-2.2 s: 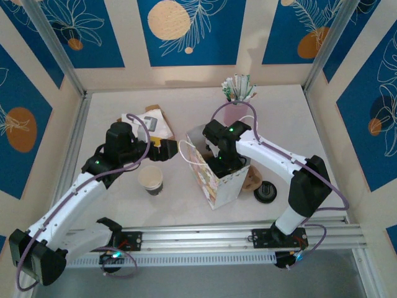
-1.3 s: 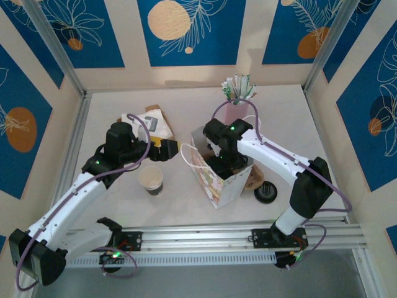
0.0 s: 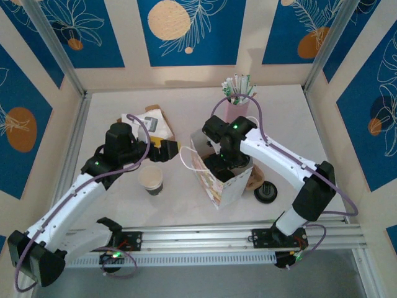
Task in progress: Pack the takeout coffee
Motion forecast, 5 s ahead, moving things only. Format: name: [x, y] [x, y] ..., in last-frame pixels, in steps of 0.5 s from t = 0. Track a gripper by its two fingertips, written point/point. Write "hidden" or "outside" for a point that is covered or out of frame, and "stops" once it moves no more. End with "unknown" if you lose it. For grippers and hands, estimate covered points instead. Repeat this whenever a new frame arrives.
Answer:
robot's left gripper: [165, 140]/[180, 144] [166, 138]/[180, 143] [167, 139]/[181, 144] [167, 138]/[181, 143] [167, 138]/[181, 143] [168, 137]/[182, 143] [166, 134]/[180, 140] [166, 131]/[180, 138] [165, 131]/[177, 139] [168, 128]/[182, 132] [182, 103]/[198, 104]
robot's right gripper: [212, 175]/[233, 166] [213, 175]/[234, 166] [213, 175]/[233, 166] [213, 175]/[234, 165] [214, 171]/[233, 163] [217, 168]/[232, 162] [217, 165]/[230, 158] [222, 156]/[236, 150] [233, 153]/[253, 144] [236, 137]/[259, 133] [248, 103]/[267, 109]

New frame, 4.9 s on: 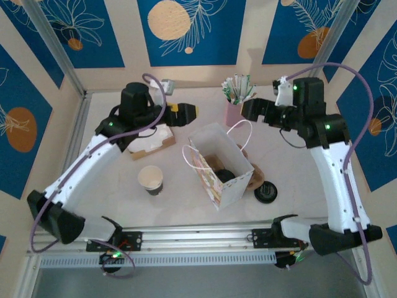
brown wrapped straw: [244, 104] [244, 104] [244, 104] [244, 104] [244, 104] [244, 104] [244, 104] [244, 104] [246, 100] [249, 95] [259, 88]
robot's left gripper: [180, 108]/[197, 110] [197, 100]/[206, 99] [202, 104]/[209, 103] [202, 106]/[209, 105] [202, 106]/[209, 105] [202, 106]/[209, 105] [202, 107]/[209, 106] [201, 108]/[209, 108] [201, 108]/[208, 108] [195, 99]/[204, 99] [189, 95]/[204, 101]
robot's right gripper: [244, 109]/[264, 113] [264, 96]/[273, 101] [259, 94]/[265, 97] [255, 91]/[260, 94] [253, 92]/[258, 94] [251, 92]/[255, 94] [251, 94]/[255, 96] [251, 95]/[254, 97] [252, 94]/[253, 95] [260, 83]/[261, 83] [275, 75]/[276, 75]

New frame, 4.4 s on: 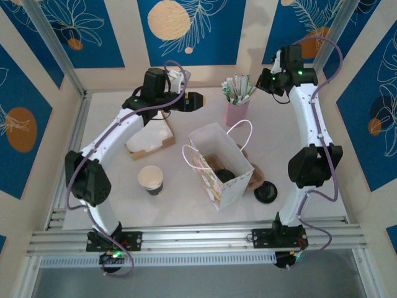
brown wrapped straw: [247, 96] [257, 90] [267, 83] [255, 93] [235, 111] [224, 124] [216, 136] [208, 147] [207, 156] [209, 157] [211, 155]
robot's left gripper: [196, 100]/[205, 101] [191, 95]/[204, 100] [178, 102]/[193, 111] [162, 116]/[178, 126] [159, 131]/[175, 140] [160, 138]/[177, 145] [160, 138]/[178, 144] [159, 137]/[177, 143] [158, 137]/[176, 142] [156, 138]/[175, 142] [151, 138]/[172, 141]
robot's right gripper: [259, 85]/[259, 85] [272, 76]/[272, 76] [288, 76]/[288, 76] [284, 91]/[284, 91] [263, 106]/[263, 106] [241, 118]/[241, 118] [237, 123]/[237, 123] [214, 134]/[214, 134] [208, 145]/[208, 145] [205, 142]/[206, 142] [203, 141]/[211, 139]

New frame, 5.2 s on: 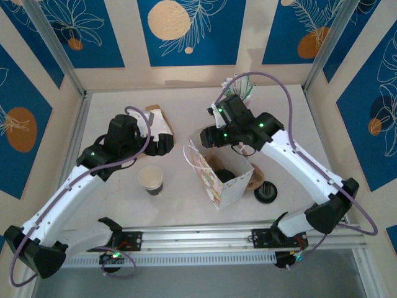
robot's left gripper: [149, 135]/[171, 138] [148, 128]/[169, 130] [148, 119]/[164, 120] [144, 120]/[155, 120] [142, 126]/[149, 126] [145, 130]/[151, 130] [147, 130]/[149, 130] [147, 130]/[147, 130] [145, 121]/[145, 121] [140, 123]/[149, 123] [142, 130]/[150, 131]
robot's right gripper: [204, 139]/[215, 136] [219, 125]/[237, 123] [256, 104]/[274, 113] [219, 81]/[237, 85] [194, 97]/[208, 98] [195, 97]/[208, 99] [194, 97]/[208, 99] [194, 98]/[207, 99] stops

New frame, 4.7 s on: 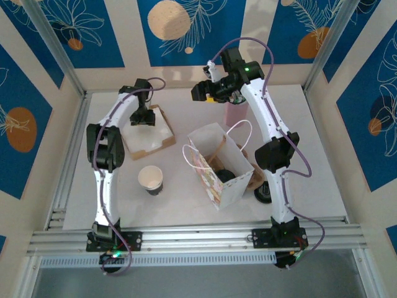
white napkin: [146, 130] [146, 130] [146, 130] [145, 130] [145, 128] [144, 126] [143, 110] [149, 101] [156, 93] [164, 87] [174, 89]
robot's left gripper: [140, 125]/[150, 125] [143, 131]/[150, 132] [145, 131]/[147, 131] [145, 130]/[147, 130] [145, 127]/[146, 127] [144, 124]/[144, 124] [142, 109]/[142, 109] [147, 99]/[147, 99] [150, 90]/[150, 90] [160, 86]/[160, 86] [170, 84]/[170, 84]
robot's right gripper: [192, 100]/[205, 101] [192, 100]/[205, 100] [192, 100]/[205, 100] [191, 100]/[204, 101] [190, 100]/[204, 101] [190, 101]/[203, 102] [191, 96]/[204, 96] [182, 96]/[193, 95] [162, 103]/[174, 97] [161, 98]/[174, 90] [170, 105]/[187, 95]

